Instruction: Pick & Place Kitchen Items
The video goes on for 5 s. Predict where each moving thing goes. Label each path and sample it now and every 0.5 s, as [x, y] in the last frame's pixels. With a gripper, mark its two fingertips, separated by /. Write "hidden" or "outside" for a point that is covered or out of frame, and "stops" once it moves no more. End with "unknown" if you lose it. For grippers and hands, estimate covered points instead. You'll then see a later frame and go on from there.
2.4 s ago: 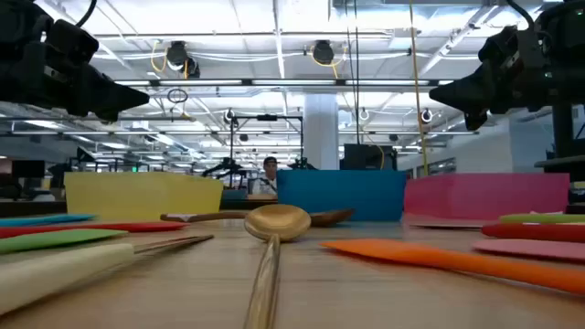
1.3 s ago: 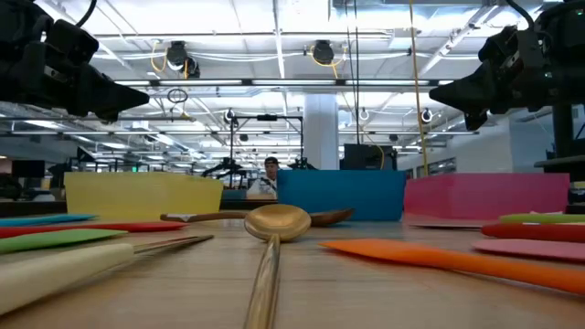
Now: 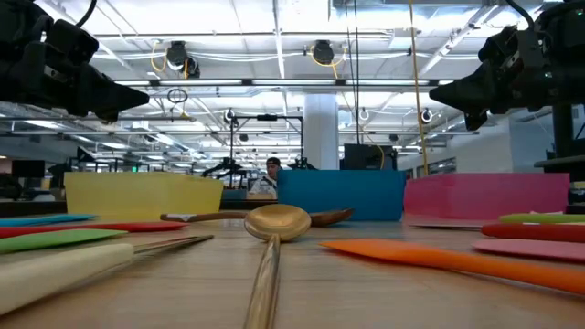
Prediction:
robot's right gripper: [432, 118]/[432, 118] [432, 118]/[432, 118] [432, 118]/[432, 118] [432, 118]/[432, 118] [432, 118]/[432, 118] [432, 118]/[432, 118] [432, 118]/[432, 118] [432, 118]/[432, 118] [432, 118]/[432, 118] [431, 112]/[431, 112] [428, 83]/[428, 83]

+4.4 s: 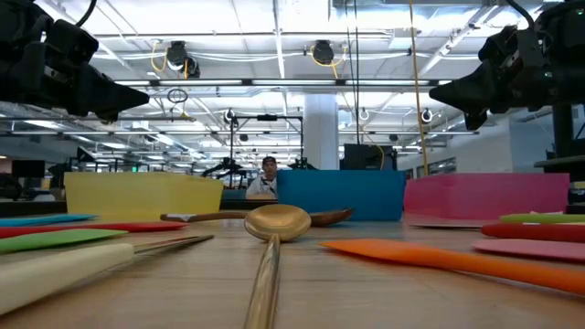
lime green spatula: [574, 219] [574, 219] [574, 219] [574, 219] [574, 219] [574, 219] [574, 219] [574, 219] [551, 193] [482, 135] [441, 114]
robot's left gripper: [149, 98]/[148, 97] [153, 93]/[152, 92] [154, 92]/[153, 91] [159, 62]/[155, 54] [194, 39]/[192, 29] [231, 55]/[233, 50] [239, 48]/[241, 43] stops
robot's right gripper: [431, 116]/[431, 116] [428, 86]/[428, 86] [421, 86]/[418, 92] [389, 59]/[387, 67] [411, 59]/[408, 74] [567, 166]/[572, 172] outside outside outside [438, 114]/[438, 117] [421, 102]/[422, 104]

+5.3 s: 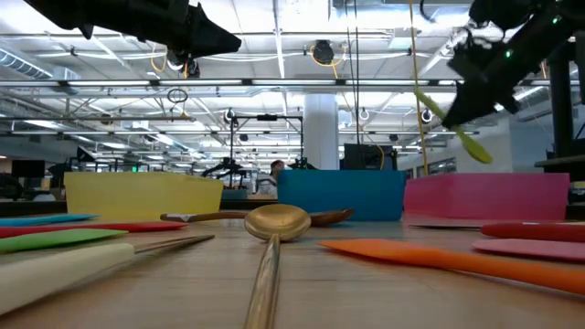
lime green spatula: [454, 127] [478, 179] hidden hidden hidden hidden hidden hidden hidden hidden hidden
dark wooden spoon: [258, 217] [258, 217] [258, 217] [258, 217] [258, 217] [258, 217] [256, 217] [255, 217] [268, 207] [273, 180] [275, 118]
robot's left gripper: [239, 46]/[241, 42] [239, 51]/[240, 48] [239, 51]/[240, 48] [238, 55]/[239, 53] [241, 102]/[239, 98] [237, 186]/[231, 186] [244, 220]/[237, 223] [243, 223]/[242, 224] [261, 206]/[260, 207] [266, 173]/[264, 175] [266, 119]/[265, 121]
robot's right gripper: [445, 130]/[447, 131] [474, 186]/[478, 186] [464, 194]/[471, 193] [403, 135]/[408, 140] [382, 46]/[382, 55] [380, 47]/[376, 58] [370, 68]/[366, 79] [371, 67]/[366, 78] [370, 58]/[360, 75] [318, 49]/[311, 68] [286, 94]/[291, 101]

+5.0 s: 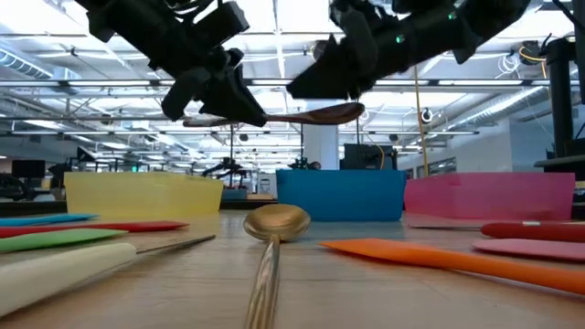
dark wooden spoon: [275, 118] [288, 118] [298, 119] [308, 136] [350, 99] [441, 119] [483, 174] hidden hidden hidden hidden
robot's left gripper: [266, 119]/[265, 121] [278, 107]/[277, 110] [282, 102]/[281, 105] [284, 98]/[283, 100] [285, 97]/[284, 98] [282, 101]/[282, 102] [283, 100]/[282, 101] [283, 100]/[282, 101] [284, 98]/[284, 99] [280, 105]/[280, 106] [279, 107]/[279, 107]
robot's right gripper: [286, 94]/[291, 101] [284, 132]/[290, 132] [282, 124]/[283, 123] [297, 142]/[299, 141] [344, 107]/[346, 107] [418, 135]/[421, 135] [444, 188]/[447, 188] [450, 208]/[455, 208] [433, 192]/[441, 191] [401, 137]/[408, 137] [394, 72]/[394, 80]

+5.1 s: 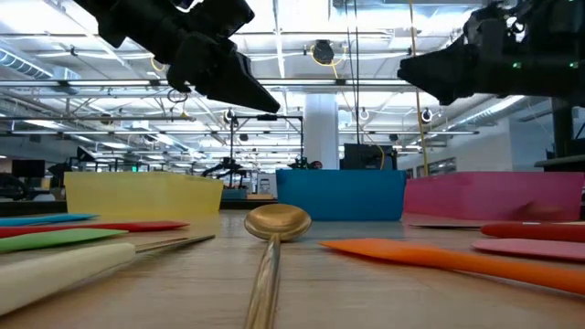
red silicone spoon: [578, 234] [578, 234] [578, 234] [578, 234] [578, 234] [578, 234] [578, 234] [578, 234] [578, 233] [557, 190] [497, 130]
robot's left gripper: [279, 104]/[278, 105] [281, 76]/[272, 75] [278, 60]/[266, 57] [285, 75]/[278, 74] [290, 87]/[285, 89] [290, 98]/[288, 101] [289, 103]/[288, 106] stops
robot's right gripper: [397, 66]/[395, 75] [415, 42]/[405, 59] [423, 58]/[411, 77] [379, 49]/[369, 67] [475, 113]/[460, 140] outside outside outside outside outside [484, 135]/[483, 138]

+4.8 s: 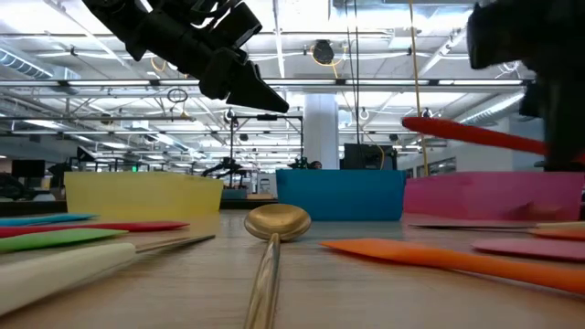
red silicone spoon: [535, 147] [441, 104] [406, 105] [408, 110] hidden hidden hidden hidden hidden hidden hidden
robot's left gripper: [288, 105]/[288, 106] [288, 105]/[288, 106] [288, 105]/[288, 106] [288, 105]/[288, 106] [289, 103]/[289, 105] [289, 103]/[289, 105] [289, 103]/[289, 105] [289, 104]/[289, 105] [290, 89]/[281, 85] [282, 68]/[267, 63] [223, 36]/[182, 18]
robot's right gripper: [547, 165]/[546, 167] [431, 115]/[431, 116] [401, 115]/[403, 114] [433, 137]/[436, 136] [483, 177]/[486, 175] [488, 198]/[494, 195] [489, 200]/[501, 195] [443, 173]/[452, 174] [381, 107]/[385, 113] [358, 93]/[360, 100] [345, 85]/[347, 94]

